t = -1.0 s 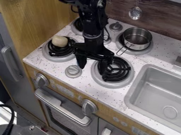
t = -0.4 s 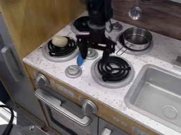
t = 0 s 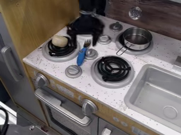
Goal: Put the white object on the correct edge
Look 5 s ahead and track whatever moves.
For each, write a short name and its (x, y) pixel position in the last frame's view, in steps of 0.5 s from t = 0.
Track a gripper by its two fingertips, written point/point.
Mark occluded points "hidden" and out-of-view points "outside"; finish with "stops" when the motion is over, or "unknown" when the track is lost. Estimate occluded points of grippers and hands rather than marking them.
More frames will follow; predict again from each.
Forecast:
off-white potato: (60, 41) (60, 41) (60, 41) (59, 41) (59, 40) (61, 41) (68, 43) (85, 47) (102, 51) (108, 61) (112, 67)
black robot gripper: (74, 47)/(94, 46) (55, 49)/(73, 47) (53, 50)/(68, 44) (54, 50)/(66, 43) (53, 48)/(65, 41) (54, 49)/(67, 41) (61, 50)/(75, 44) (77, 52)/(93, 50) (93, 55)/(111, 56) (99, 65)/(118, 67) (102, 72)/(122, 74)

